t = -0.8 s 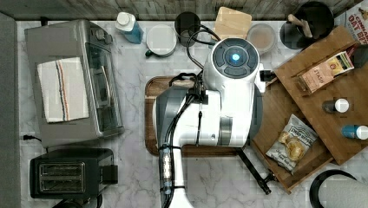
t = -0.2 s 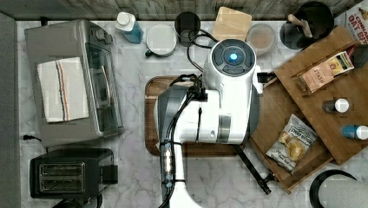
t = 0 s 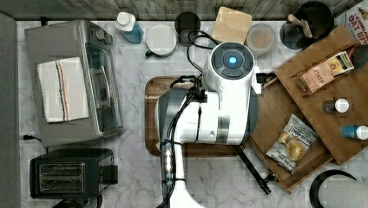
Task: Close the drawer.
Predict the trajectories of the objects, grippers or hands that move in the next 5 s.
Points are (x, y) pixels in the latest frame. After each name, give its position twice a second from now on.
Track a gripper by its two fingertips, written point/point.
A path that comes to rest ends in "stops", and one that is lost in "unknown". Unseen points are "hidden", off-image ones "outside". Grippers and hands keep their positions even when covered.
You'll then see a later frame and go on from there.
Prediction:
wooden drawer with black handle: (281, 132) (281, 132) (281, 132) (281, 132) (281, 132) (281, 132) (281, 132) (281, 131) (290, 125) (306, 112) (322, 100)
bag of potato chips: (292, 144) (292, 144) (292, 144) (292, 144) (292, 144) (292, 144) (292, 144) (292, 144) (299, 139) hidden hidden
gripper: (217, 97)/(213, 94) (216, 91)/(211, 89) (213, 109)/(208, 108) (207, 120)/(202, 120) (210, 140)/(205, 140) (232, 149)/(227, 150) (243, 157)/(238, 158) (242, 157)/(238, 159) (250, 152)/(246, 154) (267, 141)/(264, 144) (288, 125)/(285, 128)

